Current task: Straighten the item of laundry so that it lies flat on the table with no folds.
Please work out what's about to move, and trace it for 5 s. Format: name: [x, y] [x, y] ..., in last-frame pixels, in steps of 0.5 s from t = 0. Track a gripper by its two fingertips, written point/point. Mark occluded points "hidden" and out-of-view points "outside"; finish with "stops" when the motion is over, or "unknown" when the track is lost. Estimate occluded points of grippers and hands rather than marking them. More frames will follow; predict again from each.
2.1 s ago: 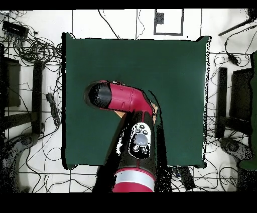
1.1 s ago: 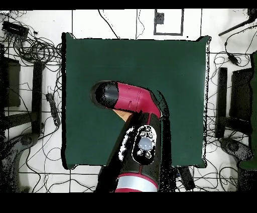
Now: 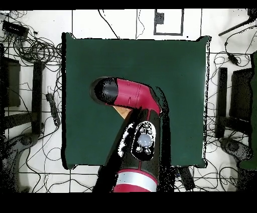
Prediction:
tan cloth: [132, 102] [130, 101] [129, 100] [129, 100] stops
gripper: [122, 86]/[122, 86] [119, 85]/[119, 85] [116, 83]/[116, 83] [114, 83]/[116, 83] [110, 80]/[118, 80] [111, 80]/[119, 80] [112, 86]/[121, 87] [109, 81]/[118, 83] [111, 76]/[120, 77] [118, 68]/[127, 70] [120, 67]/[129, 69]

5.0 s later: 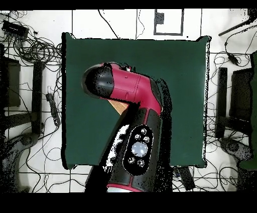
gripper: [120, 67]/[129, 69] [120, 68]/[129, 69] [118, 69]/[128, 71] [117, 71]/[126, 73] [117, 74]/[126, 76] [117, 75]/[126, 76] [116, 75]/[125, 76] [115, 75]/[124, 76] [113, 78]/[122, 79] [115, 83]/[122, 84] [115, 85]/[123, 86]

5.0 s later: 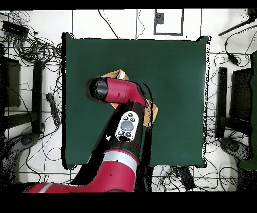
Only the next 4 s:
gripper: [115, 85]/[123, 86] [115, 85]/[123, 86] [115, 85]/[123, 86] [115, 88]/[123, 89] [113, 87]/[122, 88] [110, 87]/[118, 88] [107, 90]/[115, 91] [106, 90]/[114, 91] [108, 90]/[116, 92]

